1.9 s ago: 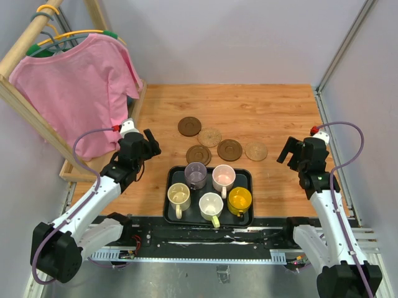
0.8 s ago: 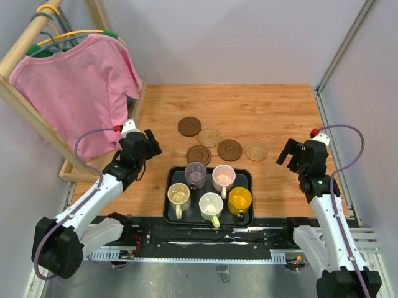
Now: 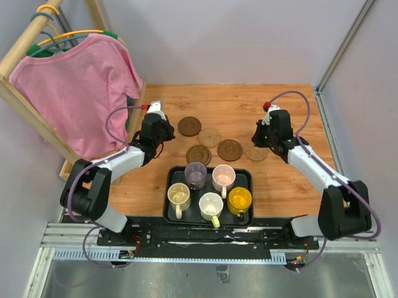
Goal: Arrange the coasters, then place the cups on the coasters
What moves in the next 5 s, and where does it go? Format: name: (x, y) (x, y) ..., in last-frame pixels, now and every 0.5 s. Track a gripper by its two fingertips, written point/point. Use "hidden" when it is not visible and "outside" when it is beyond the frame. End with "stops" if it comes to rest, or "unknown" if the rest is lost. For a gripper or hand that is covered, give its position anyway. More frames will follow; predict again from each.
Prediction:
dark brown wooden coaster: (190, 126) (190, 126) (190, 126) (187, 126) (176, 127) (176, 127) (177, 128) (178, 130) stops
dark brown wooden coaster: (229, 150) (229, 150) (230, 149) (231, 142) (231, 129) (231, 128) (234, 124) (236, 127) stops
robot's left gripper: (173, 128)/(173, 128) (189, 117)/(189, 117) (194, 121)/(194, 121) (193, 128)/(193, 128) (174, 126)/(174, 126) (175, 127)/(175, 127) (180, 129)/(180, 129) (180, 130)/(180, 130) (183, 129)/(183, 129) (184, 125)/(184, 125) (197, 139)/(197, 139)
robot's right gripper: (252, 139)/(252, 139) (228, 148)/(228, 148) (226, 146)/(226, 146) (228, 137)/(229, 136) (227, 125)/(227, 125) (229, 124)/(229, 124) (236, 123)/(237, 123) (238, 129)/(239, 129) (239, 129)/(239, 129) (248, 121)/(248, 121) (255, 147)/(255, 147)

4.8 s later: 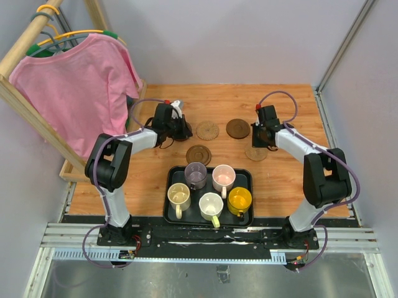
light woven coaster: (256, 151) (256, 151) (260, 142) (263, 131) stops
dark brown wooden coaster: (198, 155) (198, 155) (198, 155) (198, 155) (198, 155) (198, 155) (199, 155) (191, 154) (177, 151) (159, 148) (152, 139)
robot's left gripper: (193, 135)/(193, 135) (198, 148)/(198, 148) (198, 147)/(198, 147) (198, 148)/(198, 148) (199, 147)/(199, 147) (204, 152)/(204, 152) (202, 156)/(202, 156) (190, 154)/(190, 154) (175, 151)/(175, 151) (155, 148)/(155, 147) (150, 134)/(150, 134)
robot's right gripper: (254, 145)/(254, 145) (258, 147)/(258, 147) (258, 141)/(258, 141) (263, 131)/(264, 131) (264, 123)/(269, 124) (263, 126)/(265, 127) (258, 123)/(262, 124) (256, 124)/(261, 125) (254, 125)/(259, 125) (253, 125)/(258, 126) (250, 129)/(256, 130)

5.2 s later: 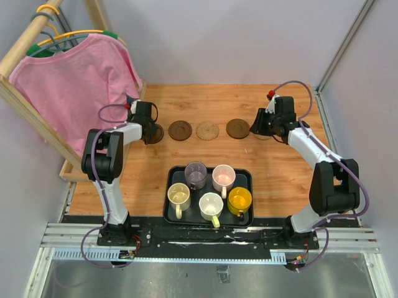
dark brown wooden coaster: (180, 130) (182, 130) (186, 130) (189, 130) stops
dark brown wooden coaster: (152, 133) (157, 133) (162, 132) (166, 131) (167, 131) (167, 131) (166, 131) stops
robot's left gripper: (153, 130)/(153, 130) (163, 131)/(163, 131) (164, 130)/(164, 130) (171, 129)/(171, 129) (170, 129)/(170, 129) (166, 130)/(166, 130) (163, 130)/(163, 130) (162, 130)/(162, 130) (163, 121)/(164, 121) (160, 138)/(160, 138) (157, 141)/(157, 141)
robot's right gripper: (250, 130)/(255, 130) (247, 131)/(252, 132) (243, 125)/(247, 126) (241, 122)/(242, 122) (234, 125)/(235, 125) (218, 125)/(219, 124) (214, 125)/(214, 124) (210, 128)/(210, 128) (203, 124)/(204, 124) (200, 128)/(201, 128) (193, 131)/(193, 130)

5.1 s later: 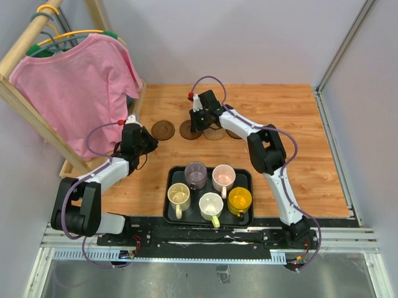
robot's left gripper: (157, 141)/(157, 141) (157, 141)/(157, 141) (157, 141)/(157, 141) (157, 142)/(157, 142) (157, 142)/(157, 142) (157, 143)/(157, 143) (157, 142)/(157, 142) (163, 142)/(164, 142) stops
robot's right gripper: (191, 132)/(192, 131) (188, 132)/(189, 132) (186, 132)/(187, 132) (185, 131)/(186, 131) (185, 131)/(185, 131) (185, 130)/(186, 130) (186, 119)/(187, 118) (210, 129)/(211, 128) (227, 126)/(228, 126) (223, 118)/(224, 117) (222, 122)/(223, 122)

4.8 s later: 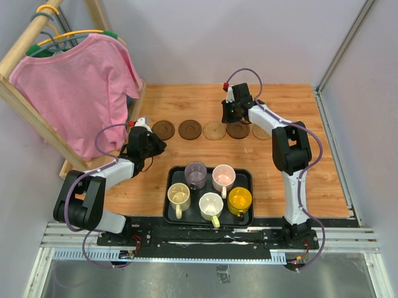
robot's left gripper: (165, 144)/(166, 144) (165, 144)/(166, 144) (165, 145)/(166, 144) (165, 145)/(166, 145) (165, 145)/(166, 145) (165, 145)/(165, 145) (163, 143)/(163, 143) (157, 141)/(157, 141) (158, 143)/(159, 143) (162, 145)/(163, 145) (177, 144)/(177, 144)
robot's right gripper: (222, 122)/(223, 122) (222, 123)/(223, 123) (222, 127)/(223, 127) (223, 127)/(224, 127) (224, 127)/(225, 127) (222, 126)/(223, 126) (214, 129)/(215, 129) (213, 134)/(213, 134) (211, 134)/(212, 134) (214, 123)/(215, 123) (230, 137)/(231, 137)

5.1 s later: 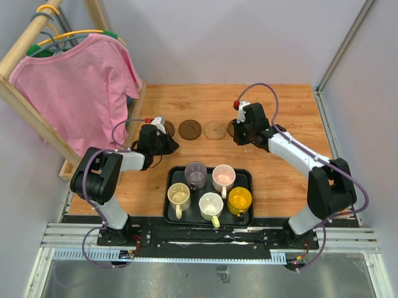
robot's left gripper: (179, 145)/(179, 145) (182, 156)/(182, 156) (186, 161)/(186, 161) (182, 166)/(182, 166) (165, 151)/(171, 150) (158, 176)/(166, 174) (161, 180)/(169, 178) (164, 183)/(169, 181) (168, 180)/(169, 179) stops
robot's right gripper: (234, 139)/(235, 139) (254, 138)/(256, 138) (257, 142)/(259, 142) (256, 143)/(258, 142) (255, 152)/(265, 152) (249, 169)/(258, 168) (243, 172)/(250, 171) (242, 174)/(248, 173) (242, 175)/(246, 175) stops

